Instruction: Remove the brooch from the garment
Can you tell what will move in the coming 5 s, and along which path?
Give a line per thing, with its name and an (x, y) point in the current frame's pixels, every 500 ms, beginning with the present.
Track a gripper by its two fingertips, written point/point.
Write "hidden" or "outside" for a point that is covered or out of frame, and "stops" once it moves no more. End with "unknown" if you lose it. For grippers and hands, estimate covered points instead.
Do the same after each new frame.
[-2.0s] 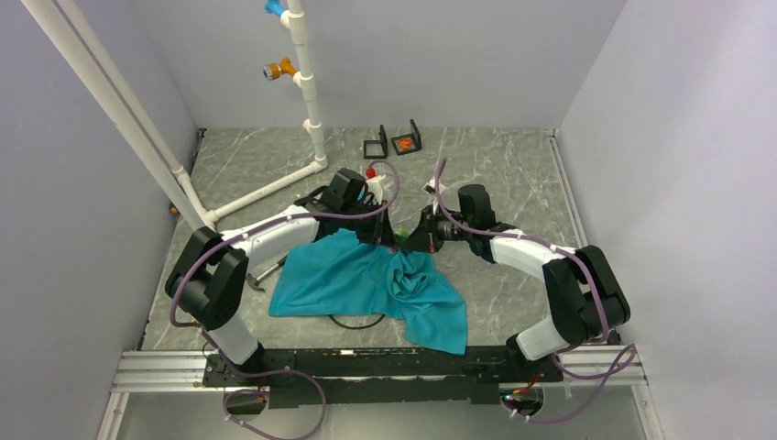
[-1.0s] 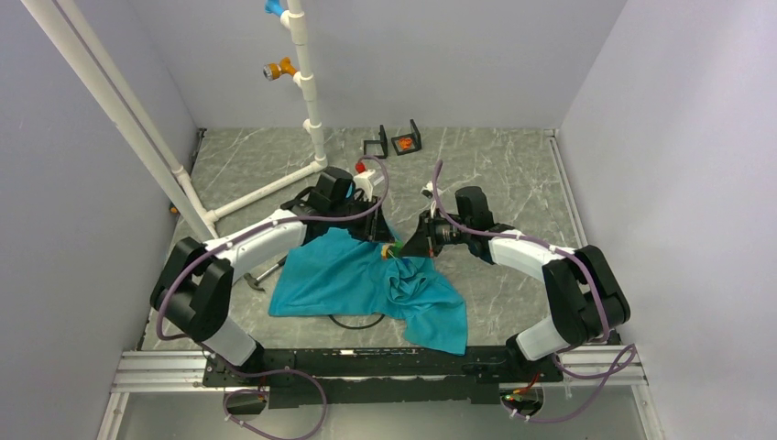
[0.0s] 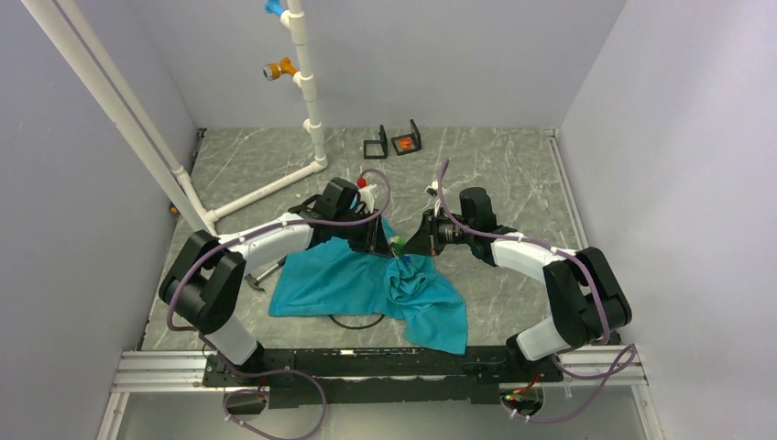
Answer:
robot's left gripper: (389, 254)/(392, 254) (390, 254)/(394, 254) (398, 252)/(399, 252) (393, 252)/(398, 252) (391, 250)/(395, 249) (396, 250)/(398, 250) (397, 243)/(397, 243) (398, 238)/(398, 238) (398, 237)/(398, 237) (398, 237)/(398, 237) (379, 221)/(393, 224)
robot's right gripper: (401, 249)/(401, 249) (402, 249)/(402, 249) (401, 249)/(401, 249) (402, 248)/(402, 247) (403, 246)/(403, 246) (402, 247)/(402, 247) (398, 253)/(404, 248) (397, 245)/(403, 240) (402, 240)/(407, 235) (402, 238)/(403, 237) (404, 234)/(405, 233)

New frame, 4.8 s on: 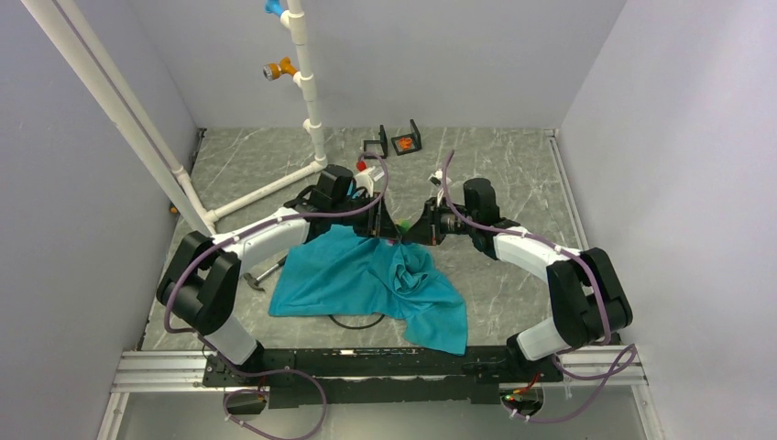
multicolored flower brooch: (398, 232) (398, 232) (396, 241) (397, 244) (398, 248) stops
robot's left gripper: (394, 236)/(400, 236) (364, 216)/(380, 225) (382, 239)/(389, 246) (390, 248)/(391, 249) (394, 254)/(394, 254) (393, 255)/(394, 256) (393, 251)/(395, 254) stops
robot's right gripper: (402, 237)/(403, 236) (403, 240)/(404, 240) (402, 247)/(402, 246) (402, 250)/(402, 250) (402, 255)/(403, 254) stops

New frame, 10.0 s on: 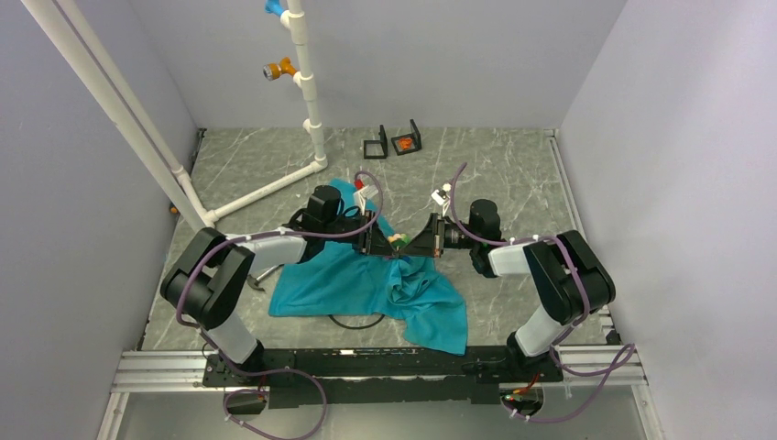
multicolored flower brooch: (397, 244) (397, 243) (396, 243) (396, 242) (396, 240) (396, 240) (395, 243) (387, 235) (381, 239) (380, 241) (376, 242)
robot's left gripper: (395, 253)/(397, 254) (394, 253)/(396, 253) (393, 250)/(396, 250) (389, 244)/(391, 246) (394, 242)/(395, 243) (395, 244)/(396, 246) (395, 249)/(395, 249) (385, 237)/(386, 238) (377, 245)/(379, 246) stops
robot's right gripper: (399, 251)/(400, 251) (399, 251)/(400, 251) (400, 250)/(400, 250) (399, 248)/(399, 248) (398, 244)/(398, 244) (398, 246)/(398, 246) (400, 248)/(400, 246) (408, 247)/(411, 243) (416, 245)/(422, 241) (398, 260)/(406, 251) (384, 263)/(388, 259)

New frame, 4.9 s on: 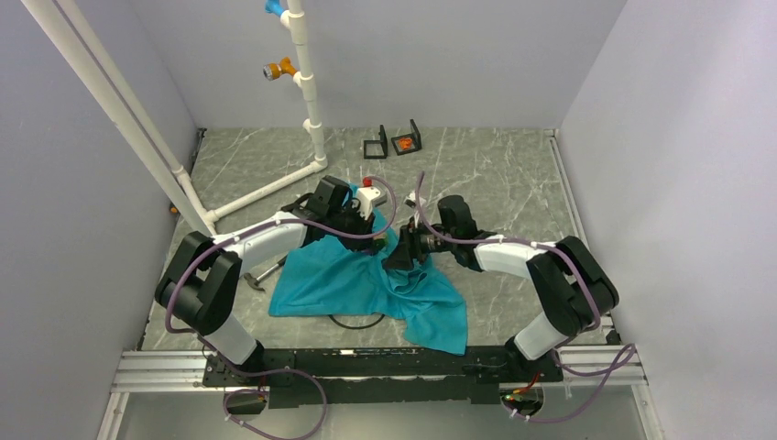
multicolored flower brooch: (376, 242) (370, 244) (364, 236) (371, 219) (373, 240) (379, 256) (380, 255) (380, 256) (381, 248) (382, 240) (382, 240)
robot's left gripper: (372, 245)/(374, 246) (370, 250)/(371, 251) (355, 243)/(356, 244) (365, 220)/(366, 221) (369, 241)/(369, 242) (376, 257)/(377, 258) (379, 257)/(379, 258) (372, 249)/(374, 252) (353, 233)/(361, 252) (383, 262)/(377, 284) (386, 261)/(382, 281)
robot's right gripper: (383, 264)/(389, 258) (400, 241)/(400, 240) (413, 249)/(413, 249) (409, 241)/(416, 230) (394, 244)/(396, 233) (388, 256)/(388, 247) (385, 262)/(384, 259) (385, 261)/(385, 261) (388, 252)/(388, 252) (387, 245)/(387, 246) (386, 243)/(386, 244)

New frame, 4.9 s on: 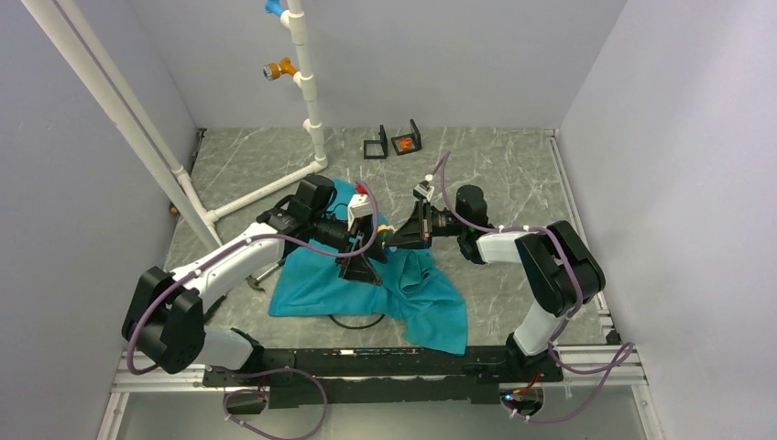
multicolored flower brooch: (382, 239) (380, 241) (381, 245) (382, 249) (382, 254) (382, 255) (382, 255) (382, 257) (382, 254) stops
robot's left gripper: (386, 261)/(381, 282) (383, 246)/(380, 265) (374, 245)/(370, 266) (334, 196)/(351, 211) (364, 235)/(370, 242) (379, 253)/(380, 257) (381, 255)/(381, 257) (381, 257)/(381, 257) (380, 254)/(380, 254) stops
robot's right gripper: (386, 243)/(387, 244) (383, 247)/(383, 247) (385, 249)/(385, 249) (388, 255)/(388, 255) (388, 259)/(388, 259) (387, 261)/(387, 261) (387, 260)/(387, 260) (387, 261)/(387, 260) (385, 257)/(385, 255) (381, 248)/(382, 246) (382, 248)/(383, 247)

